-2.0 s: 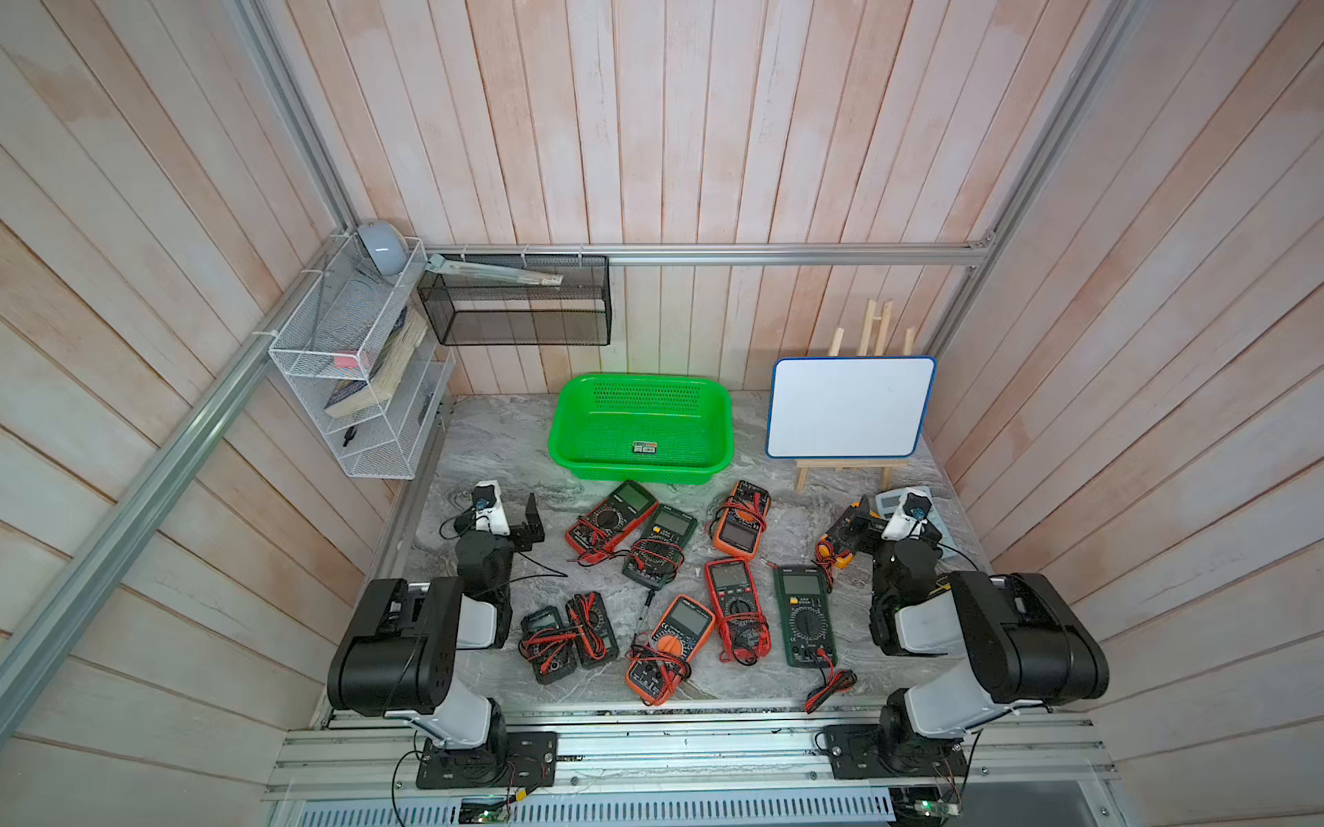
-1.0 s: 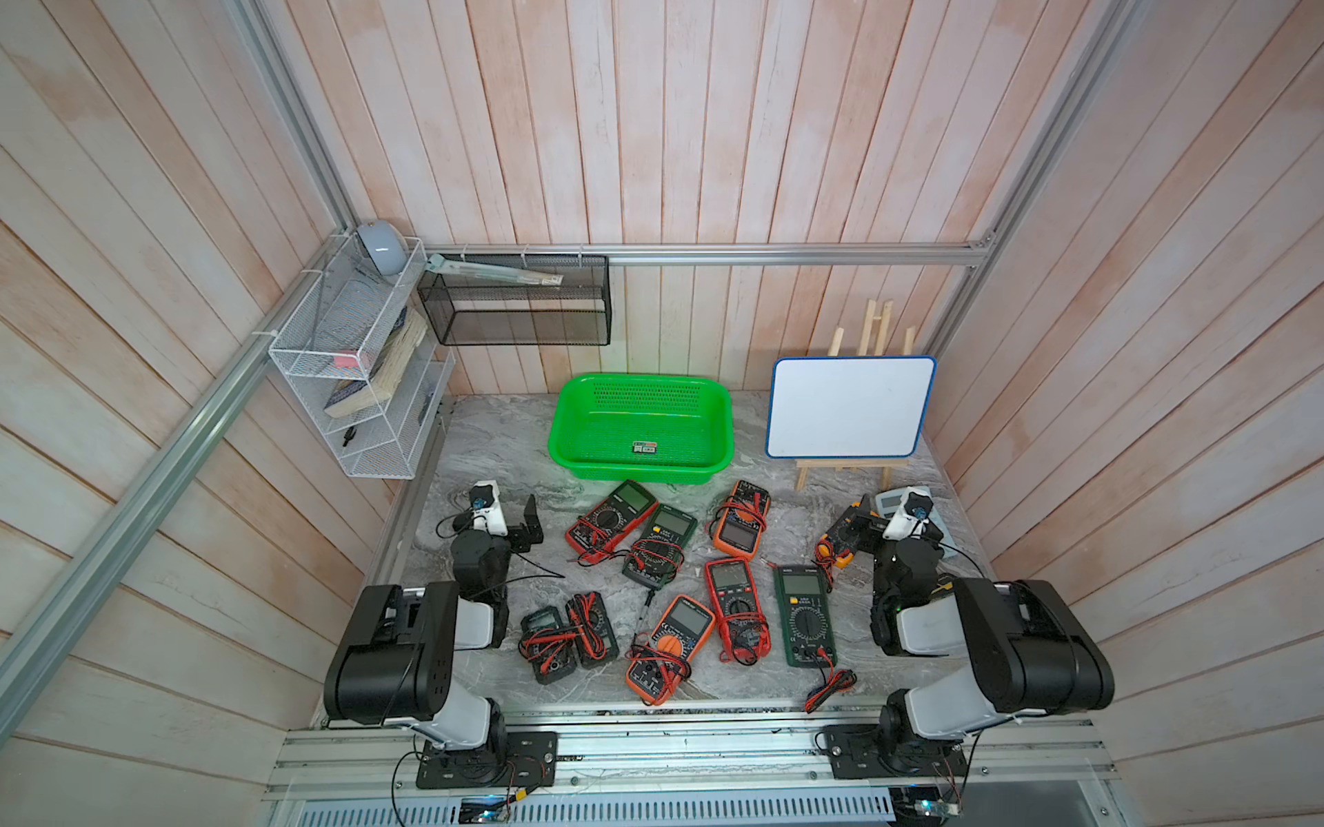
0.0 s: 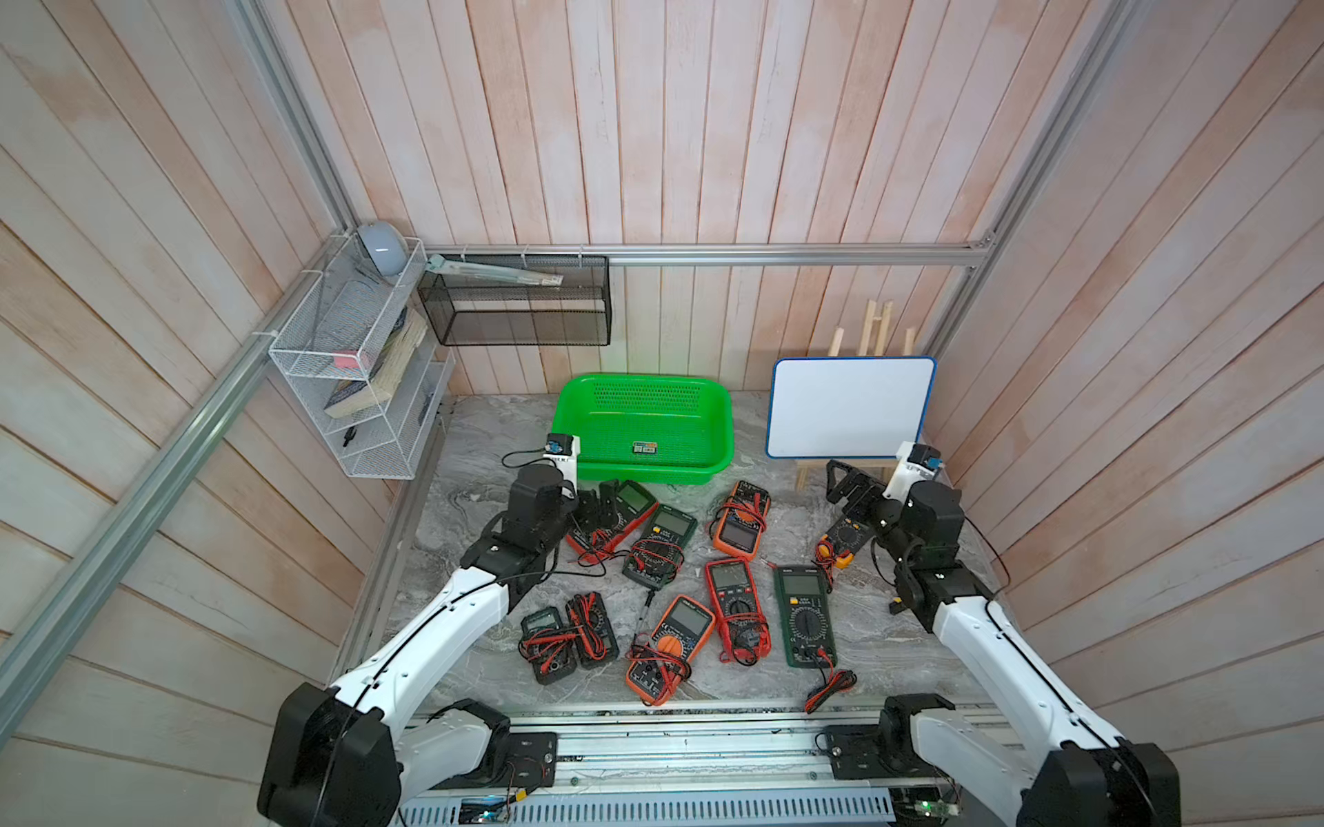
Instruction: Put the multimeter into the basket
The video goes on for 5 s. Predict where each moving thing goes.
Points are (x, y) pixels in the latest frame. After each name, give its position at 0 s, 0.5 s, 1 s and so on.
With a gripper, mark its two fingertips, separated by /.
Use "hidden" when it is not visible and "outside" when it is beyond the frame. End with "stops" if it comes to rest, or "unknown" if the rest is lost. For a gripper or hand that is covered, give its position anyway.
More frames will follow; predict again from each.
orange multimeter with wrapped leads: (670, 649) (670, 649) (670, 649) (670, 649) (670, 649) (670, 647) (660, 641) (657, 523) (670, 441) (689, 390) (696, 395)
robot's left gripper: (567, 479)/(617, 484) (629, 560)/(677, 579) (657, 599)/(704, 625) (656, 611)/(702, 640) (656, 622)/(700, 653) (660, 625)/(699, 652) (642, 613)/(684, 636) (627, 497)/(673, 503) (648, 419)/(690, 424) (669, 374)/(709, 379) (674, 369)/(714, 370)
robot's right gripper: (831, 463)/(869, 482) (775, 511)/(816, 525) (781, 528)/(824, 543) (783, 534)/(827, 549) (782, 537)/(827, 552) (783, 532)/(828, 548) (775, 526)/(818, 541) (767, 512)/(806, 526) (762, 500)/(803, 514) stops

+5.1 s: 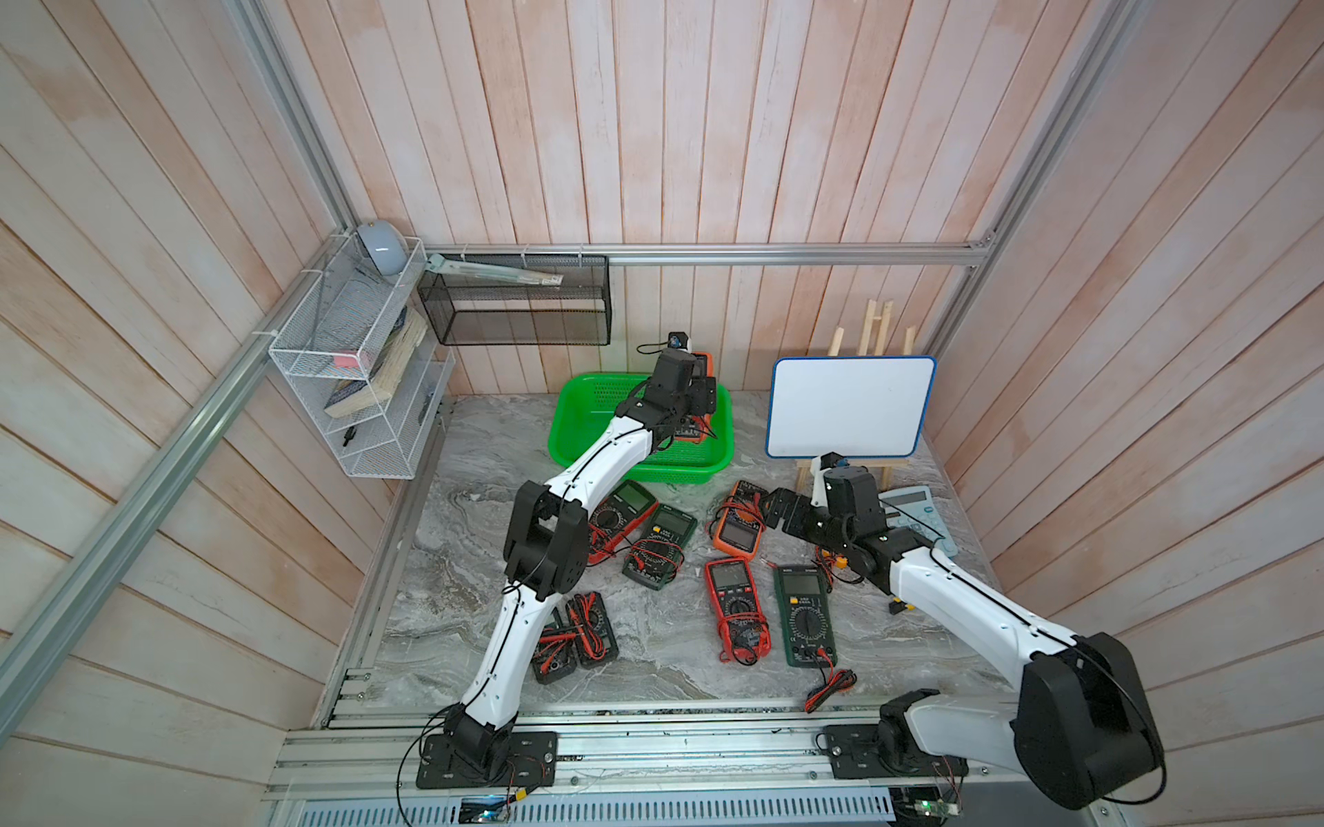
orange multimeter with wrapped leads: (697, 399) (691, 428) (693, 436) stops
red multimeter: (737, 610) (737, 610) (737, 610) (737, 610) (737, 610) (737, 610) (737, 610) (737, 610) (731, 597) (718, 565) (704, 534)
robot's left gripper: (673, 383)/(712, 383) (669, 414)/(705, 412) (671, 430)/(712, 427) (678, 426)/(719, 424) (666, 402)/(711, 402) (632, 435)/(681, 439) (617, 493)/(665, 495) (622, 491)/(670, 493) (617, 506)/(665, 508) (606, 500)/(653, 495) (573, 491)/(618, 477)
robot's right gripper: (761, 502)/(801, 517) (763, 505)/(804, 520) (764, 506)/(804, 522) (765, 509)/(805, 525) (764, 511)/(805, 527) (753, 518)/(793, 531) (730, 577)/(771, 582) (723, 614)/(765, 618) (711, 610)/(758, 610) (711, 618)/(752, 610) (680, 551)/(722, 544)

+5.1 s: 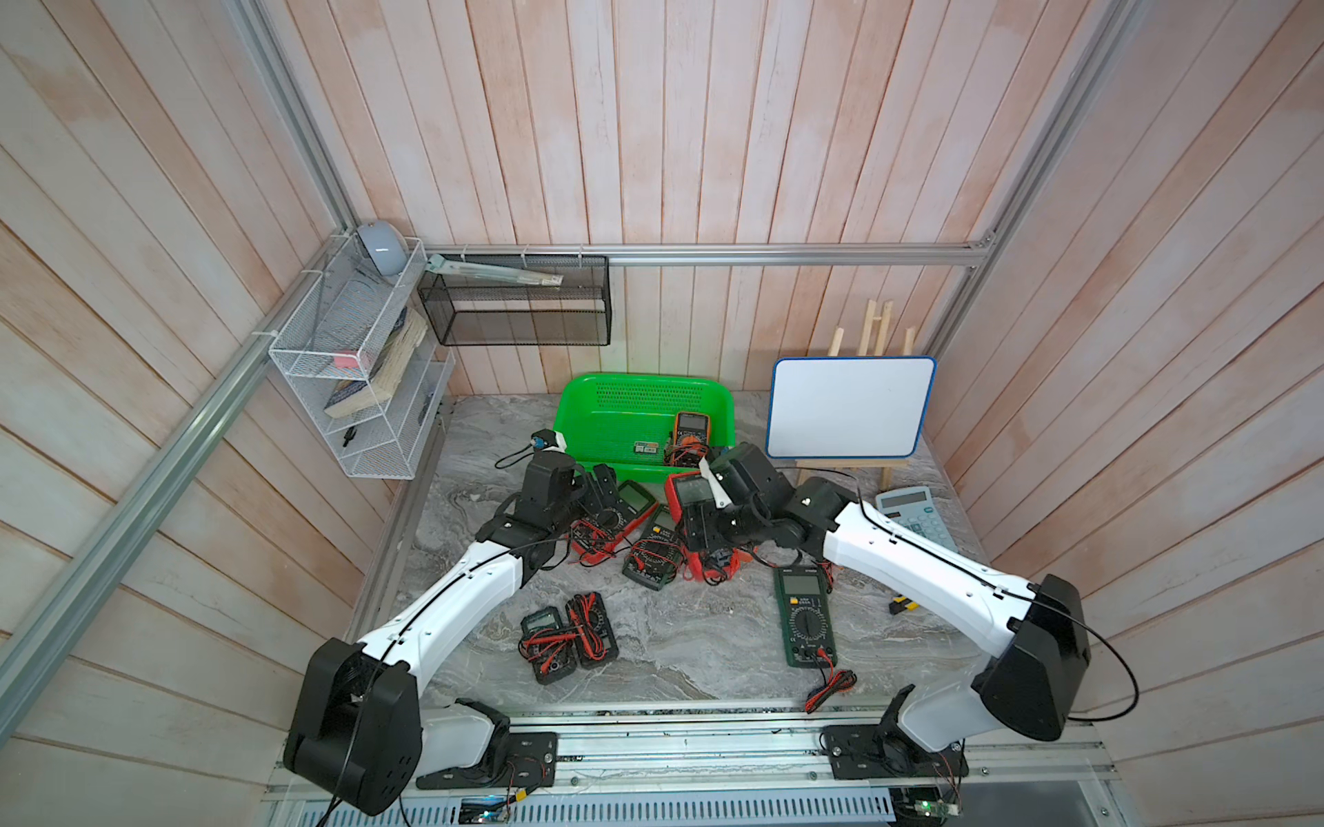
red multimeter: (701, 527) (684, 450) (668, 395) (659, 421) (656, 425) (654, 430) (640, 435) (609, 430) (599, 432) stops
robot's left gripper: (568, 489)/(613, 473) (552, 482)/(598, 467) (550, 486)/(597, 471) (551, 491)/(597, 477) (552, 493)/(598, 478) (552, 494)/(598, 479) (553, 494)/(598, 479) (550, 493)/(596, 478) (537, 448)/(582, 433) (575, 423)/(620, 416) (613, 470)/(660, 472)
robot's right gripper: (678, 530)/(718, 526) (671, 421)/(708, 428) (646, 391)/(680, 399) (637, 417)/(670, 425) (634, 423)/(667, 433) (635, 427)/(669, 437) (634, 428)/(673, 439) (633, 427)/(672, 437) (633, 417)/(674, 425) (670, 429)/(707, 440) (697, 458)/(734, 468)

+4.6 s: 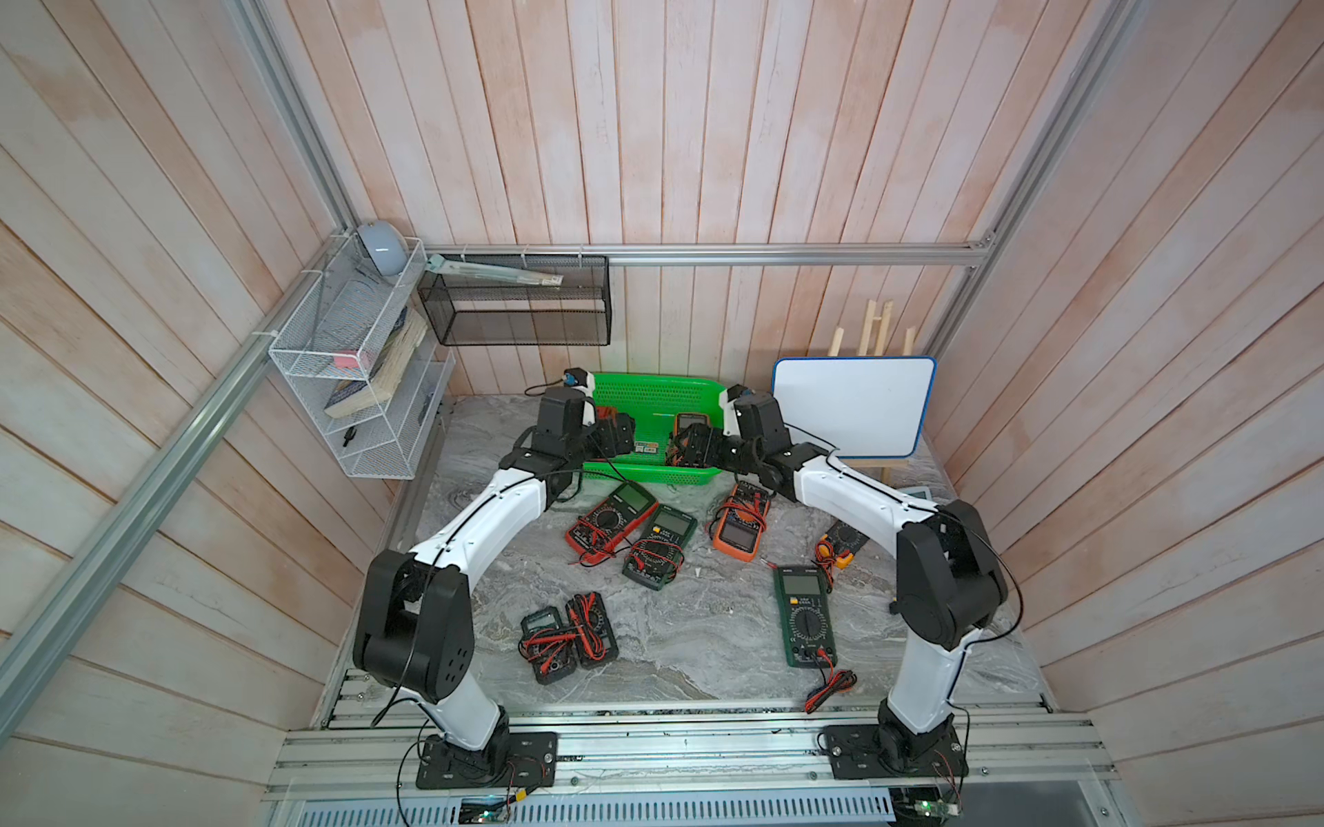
orange multimeter with wrapped leads: (741, 519) (741, 519) (741, 519) (741, 519) (741, 519) (741, 519) (738, 509) (719, 489) (660, 439) (648, 421) (646, 431)
robot's left gripper: (587, 427)/(633, 423) (624, 475)/(672, 479) (688, 497)/(736, 509) (726, 504)/(772, 524) (726, 514)/(769, 538) (722, 520)/(763, 544) (720, 526)/(759, 549) (692, 491)/(738, 506) (626, 439)/(671, 441) (631, 429)/(672, 431) (627, 425)/(666, 426)
robot's right gripper: (675, 439)/(712, 450) (704, 467)/(741, 478) (771, 486)/(808, 508) (806, 503)/(842, 531) (805, 508)/(841, 536) (804, 509)/(840, 537) (802, 509)/(837, 536) (789, 496)/(822, 520) (717, 484)/(750, 496) stops

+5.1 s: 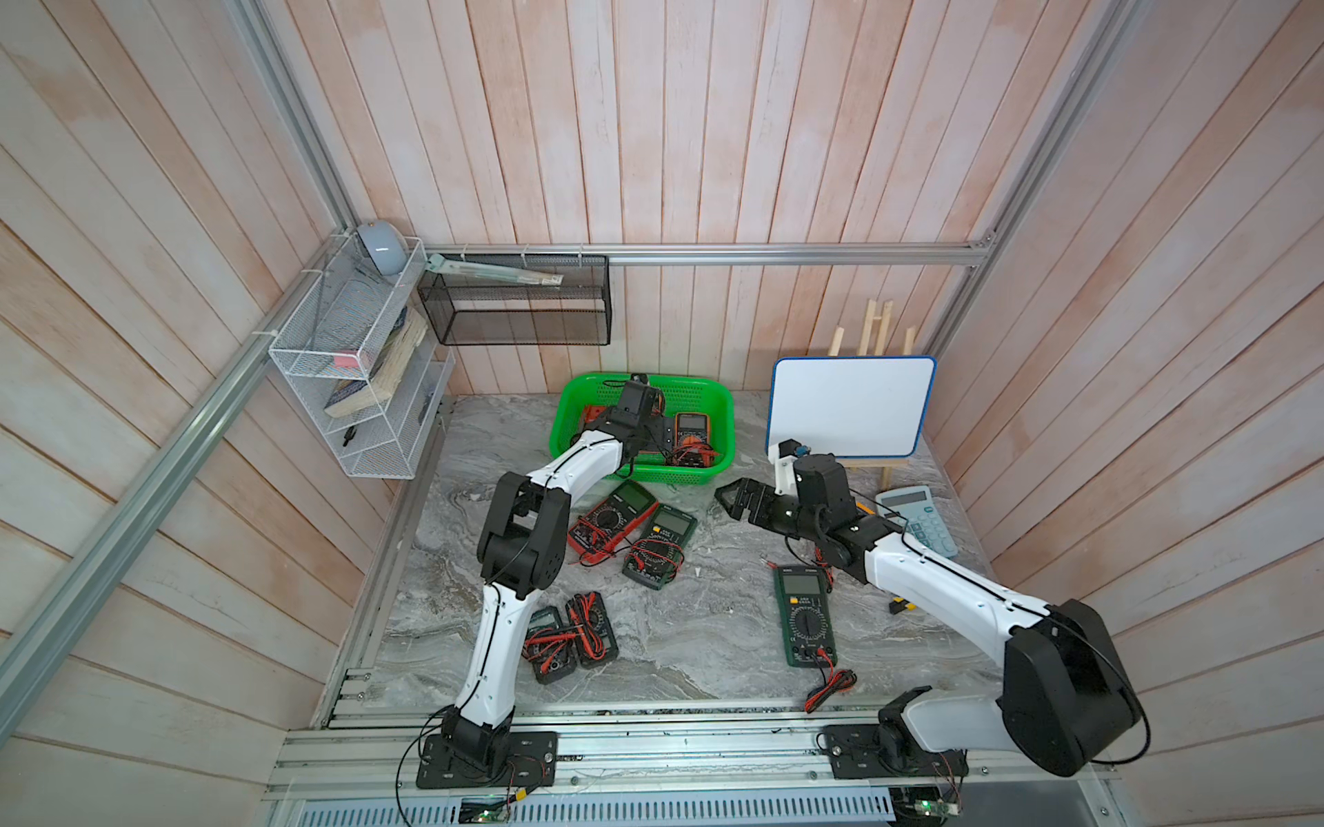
robot's left gripper: (628, 428)/(667, 430) (630, 445)/(668, 446) (631, 435)/(672, 436) (624, 414)/(670, 416) (632, 507)/(679, 518) (642, 535)/(689, 550) (642, 530)/(687, 543) (642, 532)/(687, 545) (656, 538)/(700, 554) stops
robot's right gripper: (717, 493)/(752, 505) (717, 492)/(752, 506) (718, 493)/(752, 507) (714, 496)/(750, 510) (721, 522)/(758, 535) (725, 532)/(763, 547) (733, 530)/(771, 547) (737, 533)/(776, 550) (739, 532)/(779, 548) (744, 527)/(782, 544) (738, 511)/(773, 526)

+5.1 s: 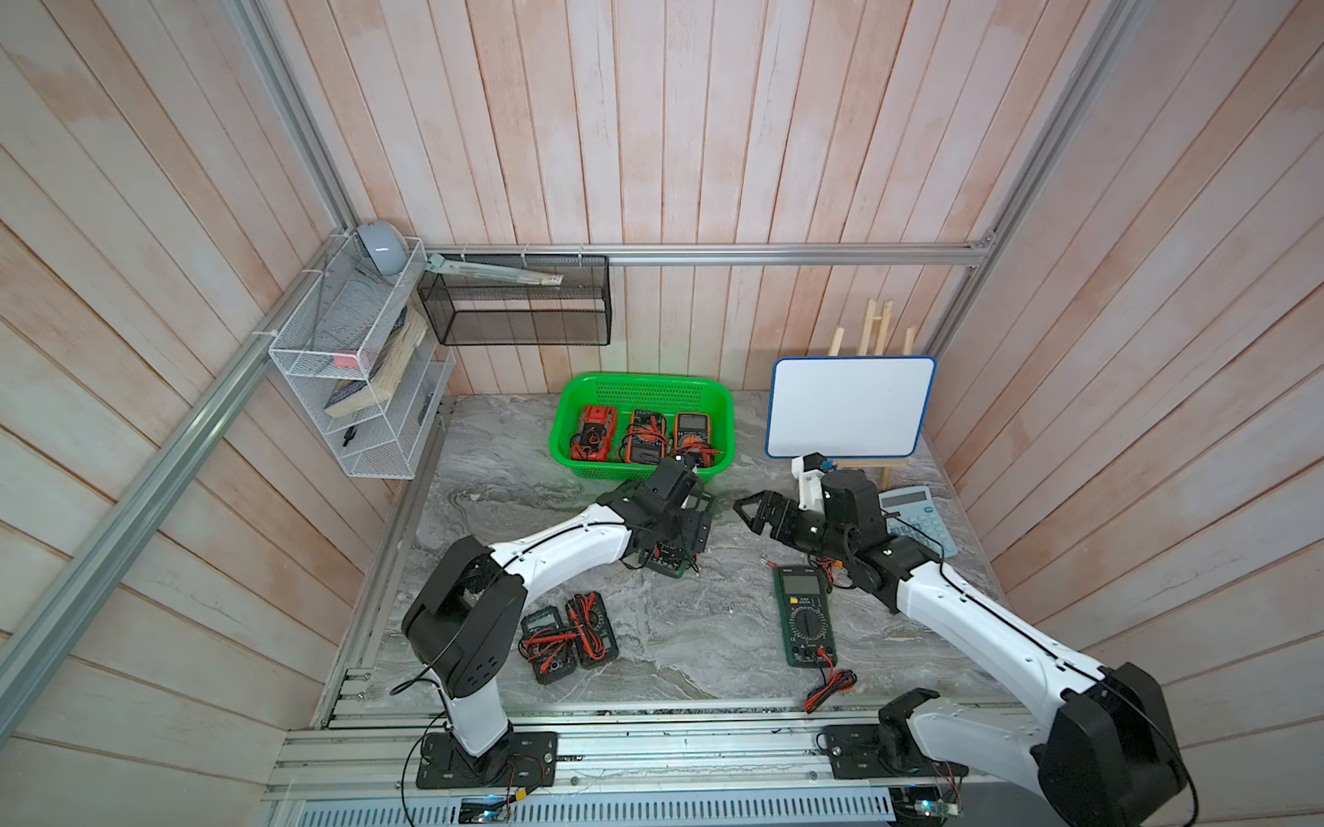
dark green multimeter with wrapped leads: (679, 531) (660, 442) (687, 409) (695, 416) (697, 427) stops
robot's left gripper: (664, 517)/(706, 530) (641, 434)/(684, 434) (666, 397)/(707, 396) (677, 403)/(716, 402) (677, 415)/(715, 411) (680, 416)/(721, 412) (681, 412)/(723, 408) (667, 397)/(714, 397) (600, 454)/(649, 457) (558, 493)/(606, 494) (563, 512)/(608, 514)
robot's right gripper: (736, 504)/(770, 520) (732, 481)/(763, 498) (727, 473)/(756, 491) (730, 487)/(759, 504) (731, 486)/(761, 504) (732, 487)/(762, 505) (733, 487)/(763, 505) (736, 491)/(767, 509) (739, 491)/(771, 509) stops

